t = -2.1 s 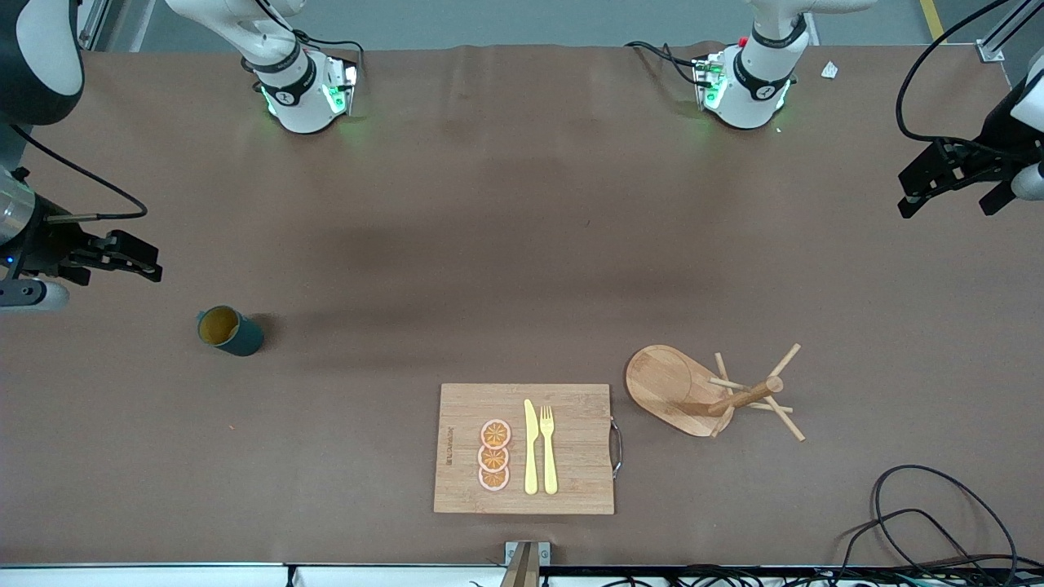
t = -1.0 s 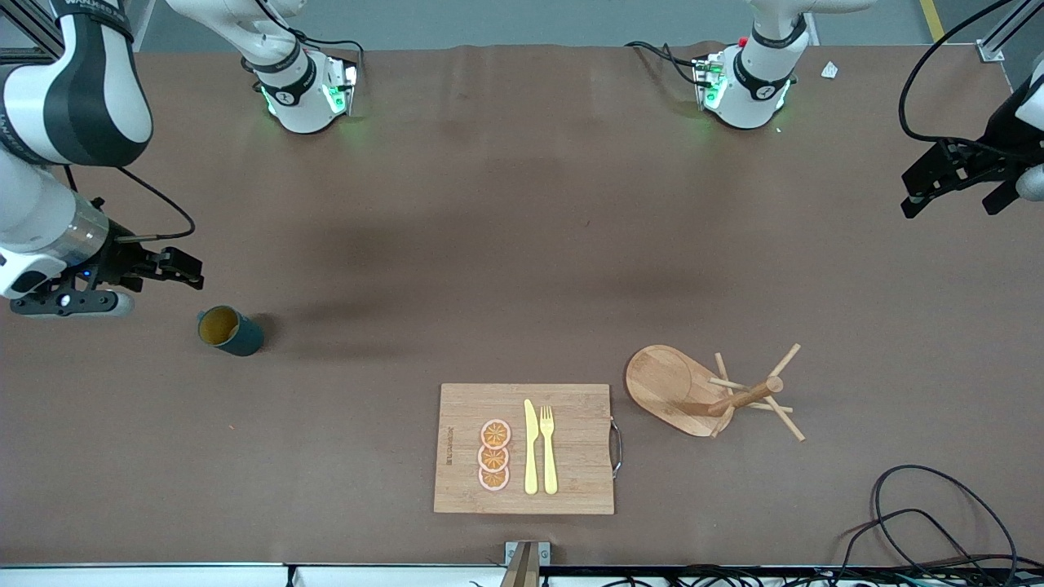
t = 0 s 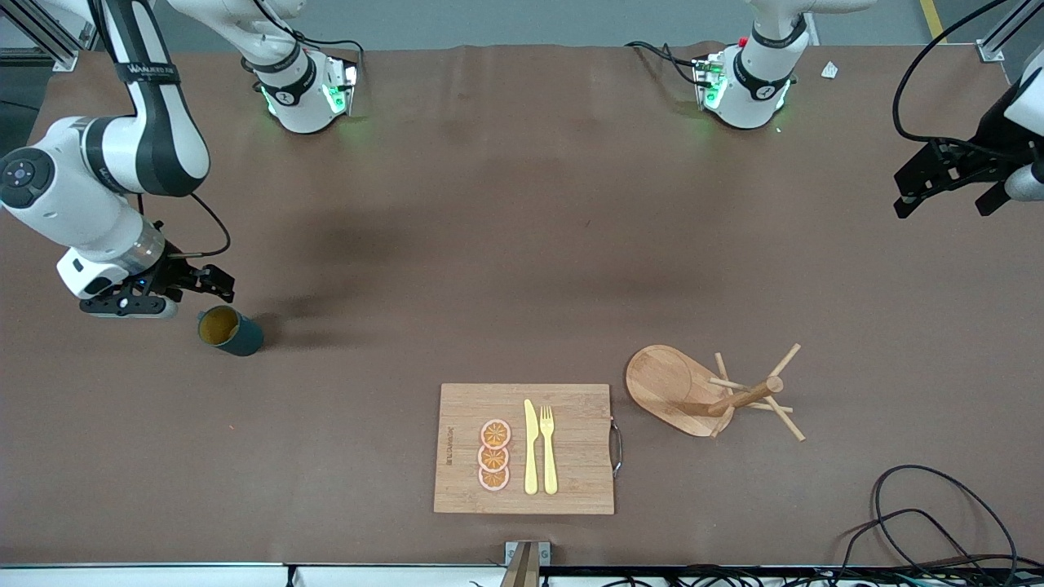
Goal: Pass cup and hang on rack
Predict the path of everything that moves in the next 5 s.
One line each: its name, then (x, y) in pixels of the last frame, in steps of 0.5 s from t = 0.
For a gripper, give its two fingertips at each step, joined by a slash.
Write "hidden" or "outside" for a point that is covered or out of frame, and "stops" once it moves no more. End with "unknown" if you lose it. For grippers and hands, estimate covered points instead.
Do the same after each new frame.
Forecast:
dark teal mug: (230, 331) (230, 331) (230, 331) (230, 331) (230, 331) (230, 331) (230, 331) (230, 331) (230, 331) (247, 322) (274, 308)
robot's right gripper: (180, 297)/(228, 298) (201, 313)/(244, 316) (212, 312)/(254, 318) (217, 313)/(259, 318) (211, 318)/(252, 324) (215, 322)/(255, 329) (215, 331)/(250, 338) (227, 333)/(246, 337) (236, 334)/(244, 336) (240, 334)/(242, 334) (271, 315)/(273, 316)

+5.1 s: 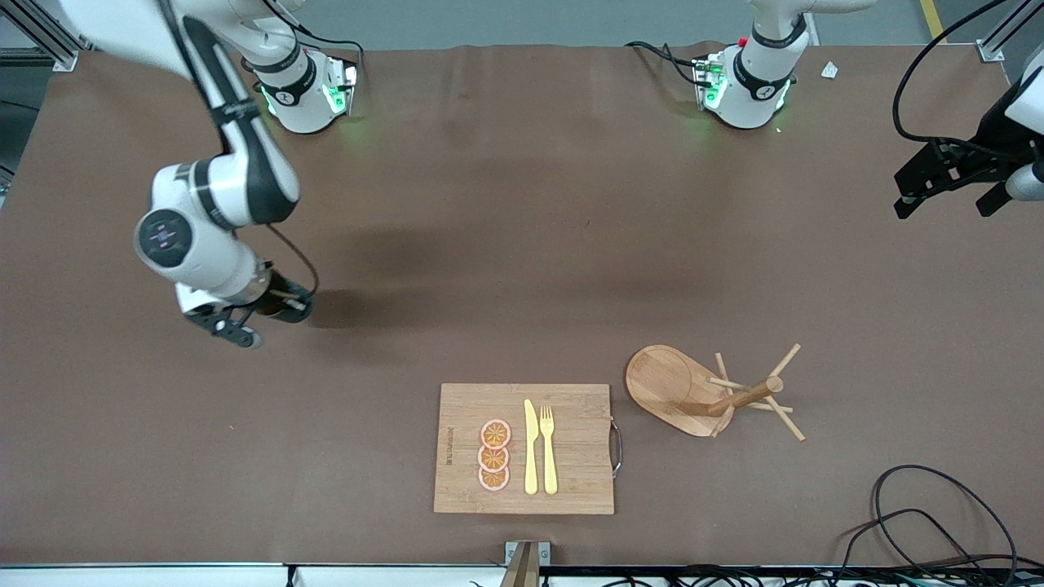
dark teal mug: (282, 303) (385, 272) (471, 265) (531, 259) (548, 257) stops
robot's left gripper: (900, 214)/(976, 212) (902, 215)/(977, 212) (903, 215)/(978, 212) (904, 215)/(979, 212) (904, 216)/(980, 213) (904, 216)/(980, 213) (904, 216)/(979, 213) (896, 217)/(969, 214) (870, 232)/(939, 228) (796, 216)/(861, 207) (703, 195)/(765, 180)
robot's right gripper: (295, 305)/(297, 306) (398, 273)/(400, 274) (507, 262)/(509, 264) (538, 263)/(539, 265) (556, 260)/(557, 261) (557, 263)/(558, 265) (554, 258)/(562, 269) (546, 245)/(571, 277) (549, 250)/(574, 283) (509, 251)/(539, 286) (379, 241)/(428, 271)

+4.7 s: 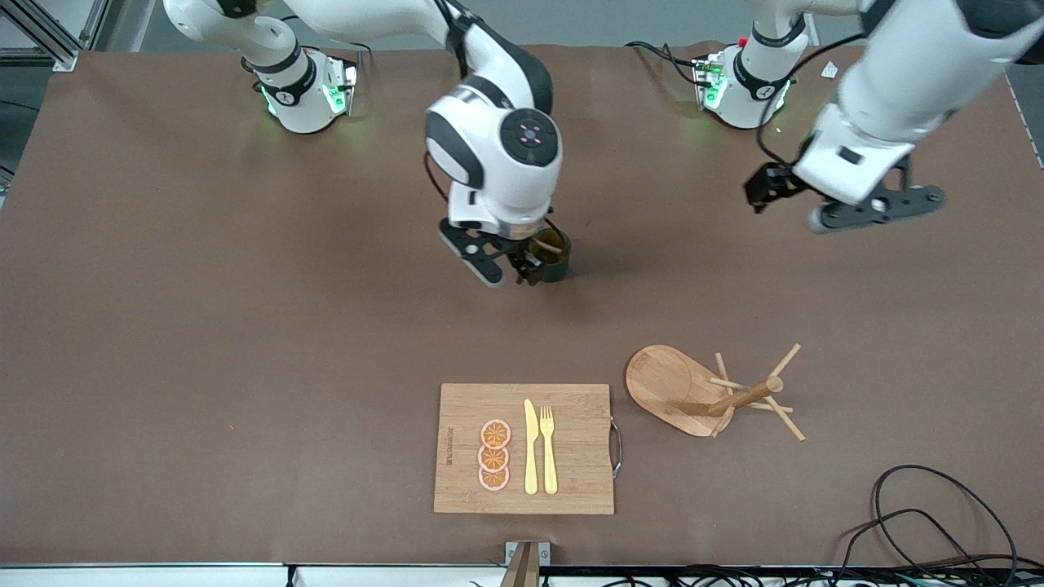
robot's left gripper: (752, 206)/(817, 195) (675, 190)/(735, 173) (596, 190)/(652, 168) (530, 198)/(573, 172) (517, 229)/(553, 204) (518, 245)/(552, 221) (519, 249)/(551, 227) (522, 252)/(553, 232) (528, 253)/(552, 237) (531, 251)/(549, 240) (536, 250)/(545, 243)
robot's right gripper: (480, 242)/(515, 277) (315, 248)/(371, 274) (221, 268)/(284, 283) (114, 283)/(183, 289) (91, 276)/(157, 280) (53, 262)/(117, 265) (34, 265)/(100, 267) (57, 267)/(122, 268) stops

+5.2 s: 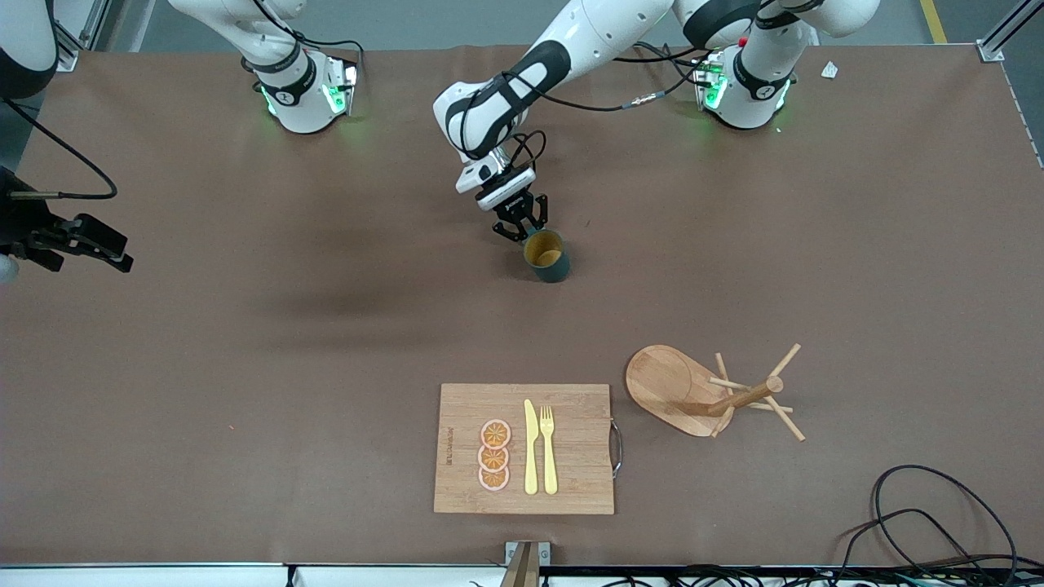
dark teal mug: (546, 254) (544, 264) (550, 290) (556, 315) (580, 330) (614, 344) (649, 359) (681, 370) (701, 375) (714, 377) (716, 380)
robot's left gripper: (536, 249)/(544, 244) (530, 256)/(537, 250) (517, 267)/(525, 261) (527, 291)/(534, 283) (550, 306)/(555, 296) (601, 331)/(605, 320) (635, 341)/(638, 330) (676, 349)/(678, 339) (698, 354)/(700, 344) (709, 354)/(711, 345) (718, 356)/(720, 347)

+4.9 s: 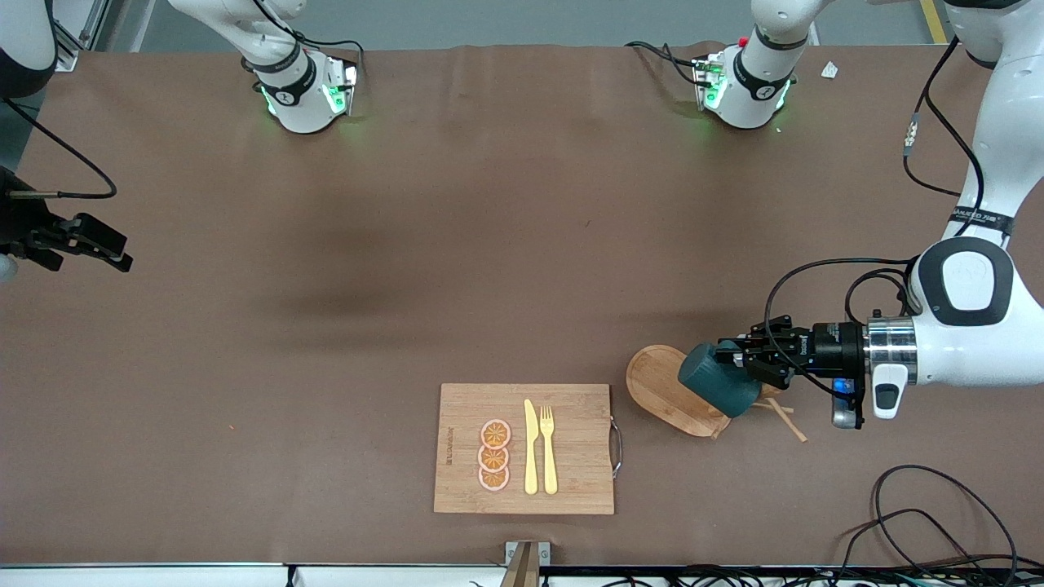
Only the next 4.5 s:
robot's left gripper: (718, 356)/(719, 347) (719, 362)/(722, 342) (737, 366)/(746, 327) (748, 332)/(782, 309) (780, 290)/(833, 285) (819, 272)/(885, 273) (838, 245)/(912, 249) (874, 220)/(952, 222) (879, 204)/(957, 205) (883, 197)/(960, 197)

